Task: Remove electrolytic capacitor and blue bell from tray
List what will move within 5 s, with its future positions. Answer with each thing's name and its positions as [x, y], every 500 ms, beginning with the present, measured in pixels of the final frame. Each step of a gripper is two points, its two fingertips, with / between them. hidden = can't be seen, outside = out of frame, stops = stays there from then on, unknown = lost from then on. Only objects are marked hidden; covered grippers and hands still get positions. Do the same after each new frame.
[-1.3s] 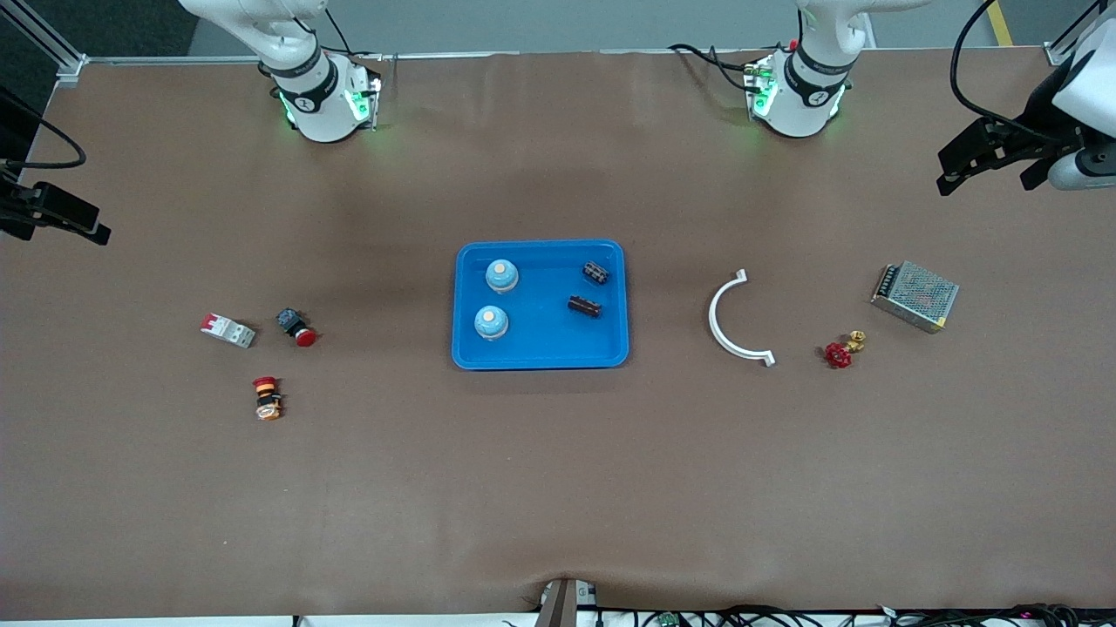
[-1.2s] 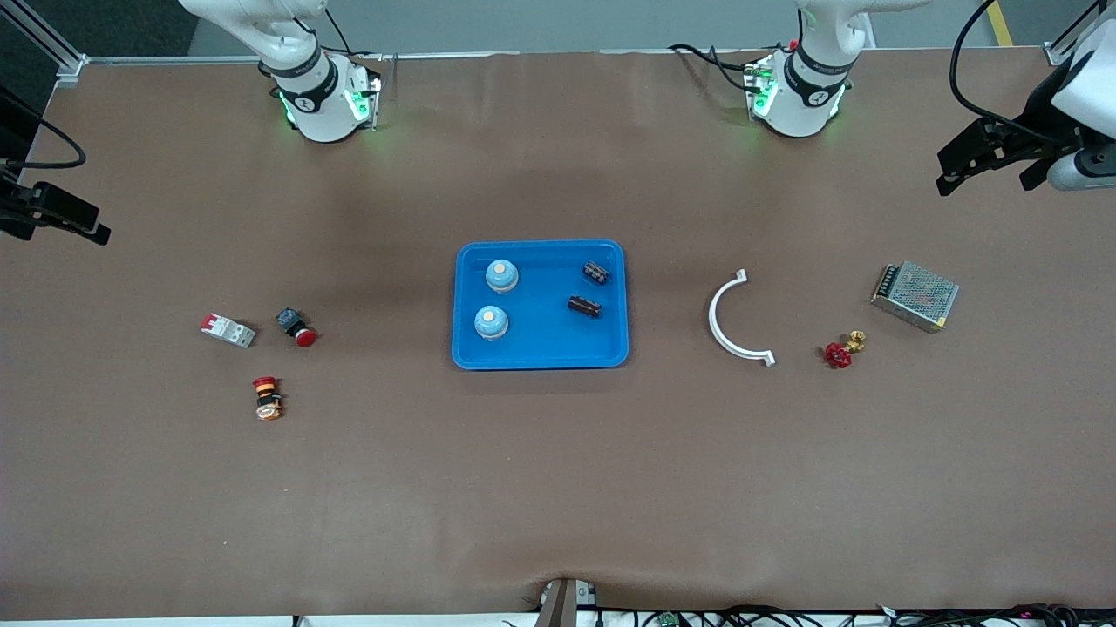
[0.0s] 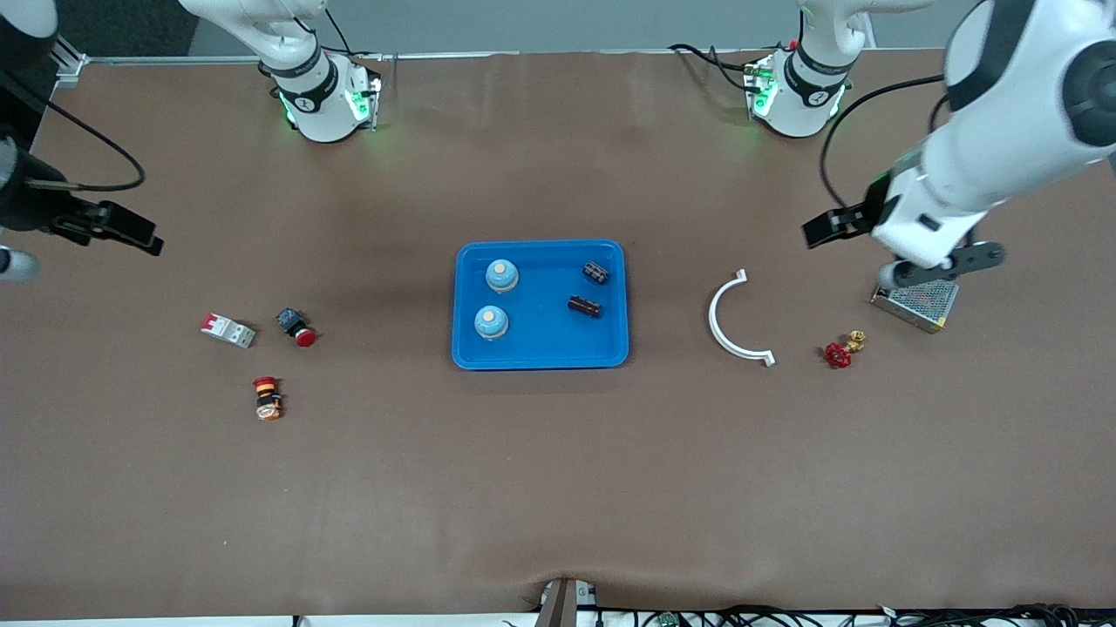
blue bell: [502, 275] [502, 275] [502, 275] [502, 275] [502, 275] [502, 275] [502, 275] [502, 275] [497, 275] [455, 278] [398, 277]
robot's left gripper: [809, 243]/[868, 229] [693, 274]/[740, 248] [625, 288]/[661, 257] [596, 290]/[623, 261] [589, 288]/[609, 264] [589, 281]/[600, 268] [591, 290]/[601, 278] [654, 296]/[666, 283] [728, 305]/[741, 293] [771, 306]/[784, 295] [769, 312]/[781, 302]
robot's right gripper: [95, 240]/[160, 249] [216, 253]/[269, 273] [350, 258]/[395, 281] [427, 276]/[467, 297] [472, 276]/[511, 293] [480, 269]/[519, 284] [483, 266]/[522, 281] [492, 267]/[519, 276] [488, 270]/[514, 281] [446, 261]/[477, 272] [383, 267]/[415, 273]

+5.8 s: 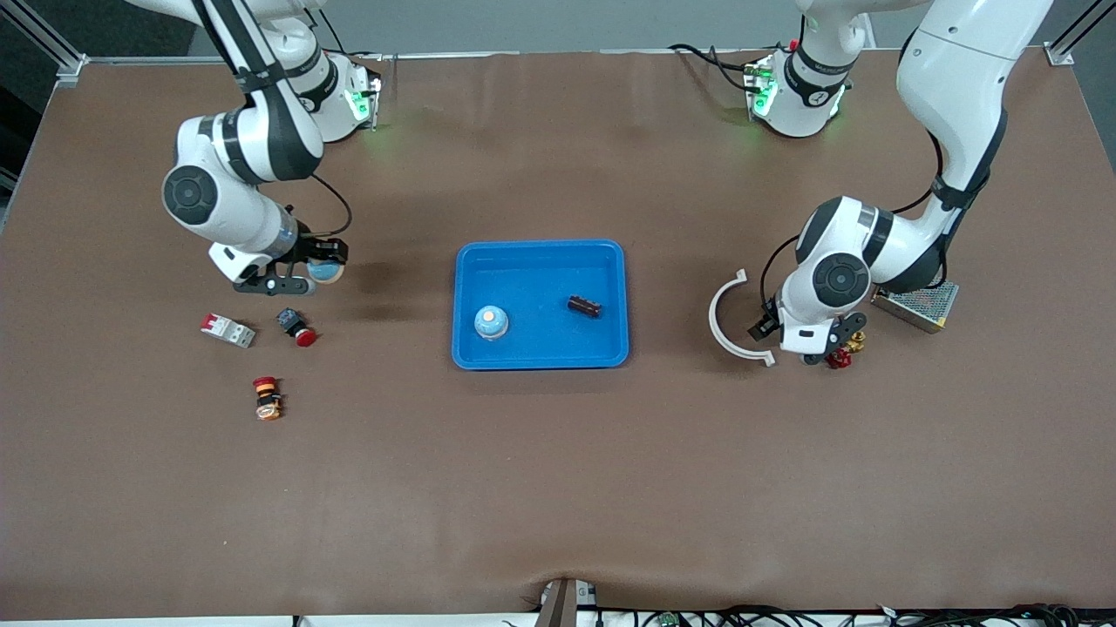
blue bell: [324, 266] [283, 270] [272, 274] [265, 279] stops
long dark brown capacitor: [584, 307] [584, 307] [584, 307] [584, 307] [584, 307] hidden hidden hidden hidden [760, 397] [760, 397]
robot's left gripper: [761, 328]/[793, 301] [734, 333]/[769, 301] [658, 323]/[689, 287] [592, 321]/[619, 285] [577, 314]/[597, 287] [579, 315]/[590, 300] [601, 328]/[609, 316] [691, 351]/[700, 339] [738, 377]/[747, 365] [758, 401]/[765, 389] [760, 416]/[778, 387]
robot's right gripper: [312, 259]/[342, 259] [266, 264]/[296, 262] [234, 268]/[265, 264] [236, 278]/[265, 274] [245, 281]/[273, 277] [245, 281]/[273, 277] [234, 280]/[275, 275] [221, 265]/[265, 262] [271, 254]/[315, 267] [372, 253]/[411, 277] [453, 277]/[485, 303]

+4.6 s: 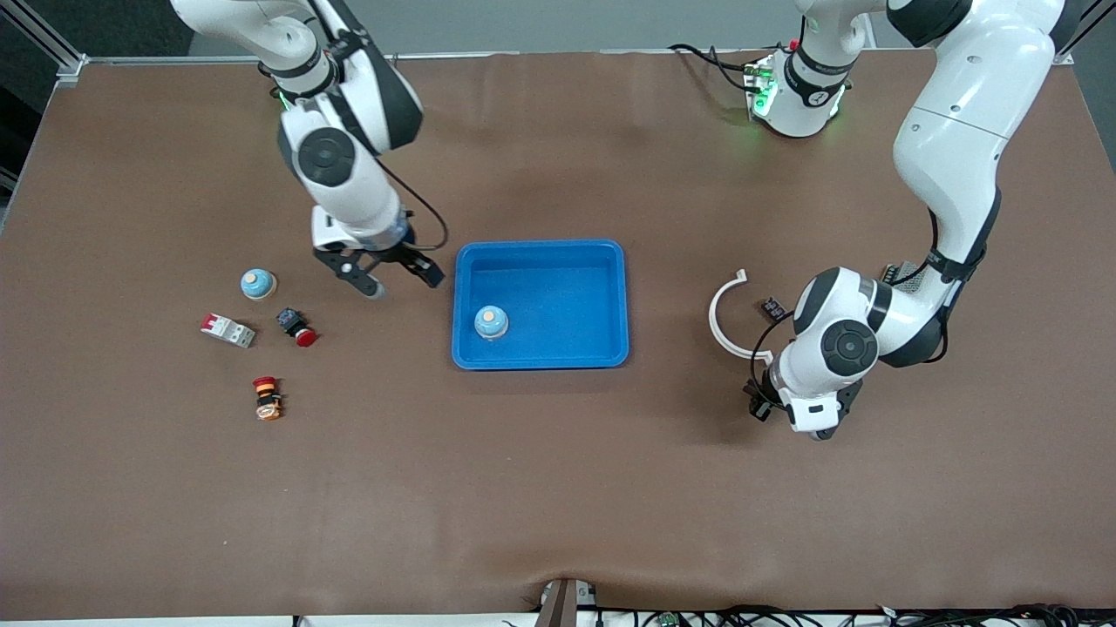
blue bell: [492, 322] [492, 322] [492, 322] [492, 322] [492, 322] [492, 321] [492, 315] hidden [310, 369] [261, 381] [229, 383]
robot's left gripper: [758, 402]/[765, 390] [761, 421]/[783, 387] [811, 416]/[854, 384] [874, 381]/[939, 360] [914, 322]/[988, 308] [953, 250]/[1031, 244] [951, 233]/[1029, 228] stops
robot's right gripper: [396, 256]/[433, 282] [455, 282]/[488, 309] [472, 299]/[503, 328] [471, 304]/[502, 332] [473, 307]/[504, 335] [482, 316]/[502, 335] [481, 292]/[504, 312] [425, 302]/[456, 316] [316, 353]/[353, 354] [233, 395]/[269, 385] [185, 397]/[219, 384]

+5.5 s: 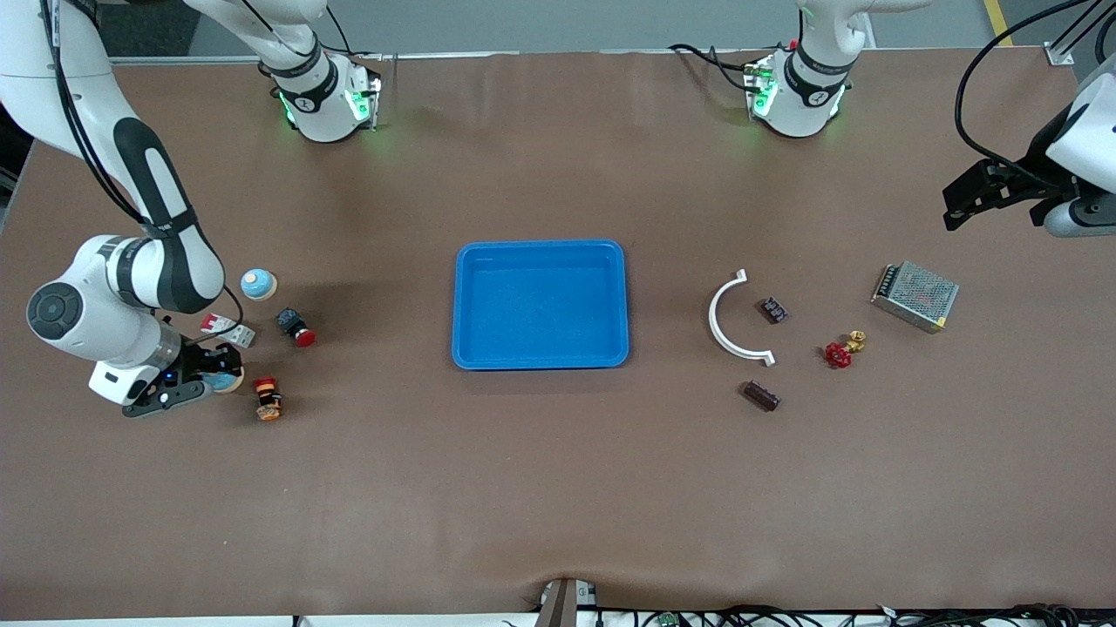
robot's right gripper: [203, 383]/[235, 373] [211, 384]/[241, 375] [210, 384]/[240, 376] [200, 387]/[243, 375] [179, 393]/[226, 379] [126, 359]/[181, 353] [91, 313]/[154, 319] [66, 281]/[132, 289] [72, 280]/[138, 287] [80, 279]/[146, 288] [65, 260]/[133, 269]

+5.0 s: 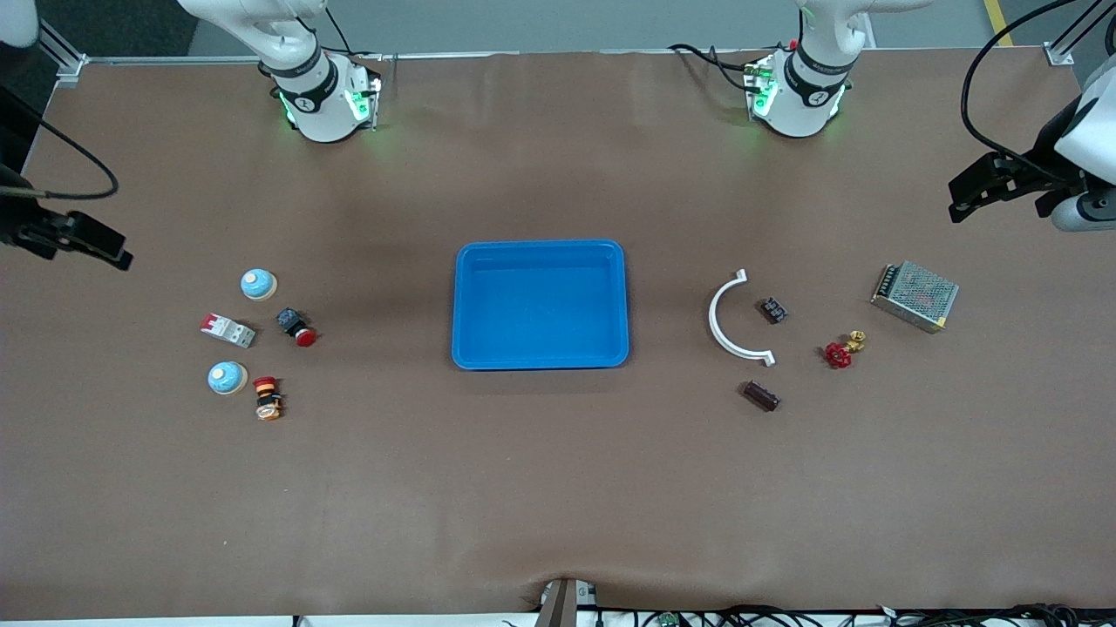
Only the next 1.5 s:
robot's right gripper: [60, 256]/[129, 265] [24, 226]/[97, 237] outside/[74, 217] [5, 216]/[81, 227]

